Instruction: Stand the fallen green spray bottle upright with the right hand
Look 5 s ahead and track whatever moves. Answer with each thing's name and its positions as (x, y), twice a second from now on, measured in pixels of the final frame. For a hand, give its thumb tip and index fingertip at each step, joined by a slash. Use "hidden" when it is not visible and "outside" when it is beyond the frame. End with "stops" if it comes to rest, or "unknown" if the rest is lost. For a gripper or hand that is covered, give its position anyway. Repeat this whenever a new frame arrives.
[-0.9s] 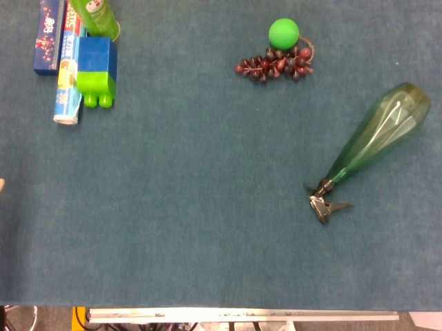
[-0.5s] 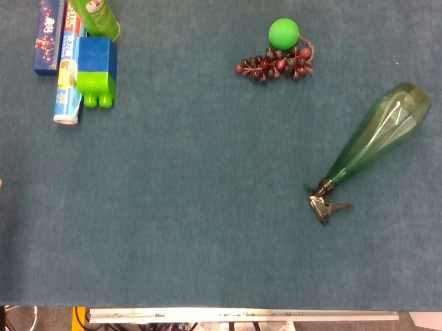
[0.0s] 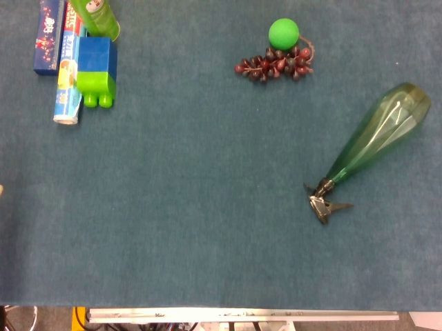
green spray bottle: (373, 141) (373, 141) (373, 141) (373, 141) (373, 141) (371, 144) (365, 143) (345, 145) (323, 144) (343, 138) (354, 138)
right robot hand: outside outside (423, 168)/(379, 109) (394, 164)/(357, 113) (380, 161)/(347, 114) (373, 160)/(339, 117) (364, 157)/(336, 124) (354, 163)/(329, 127) (319, 165)/(305, 121) (334, 162)/(327, 115) (344, 162)/(339, 117)

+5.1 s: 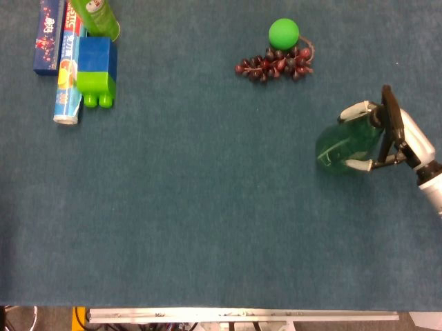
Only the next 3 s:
green spray bottle: (356, 138) (354, 143) (364, 147) (355, 153) (359, 148) stops
right robot hand: (346, 163)/(340, 118) (345, 167)/(338, 124) (352, 174)/(343, 119) (356, 181)/(351, 105) (364, 181)/(358, 104) (394, 175)/(387, 97) outside

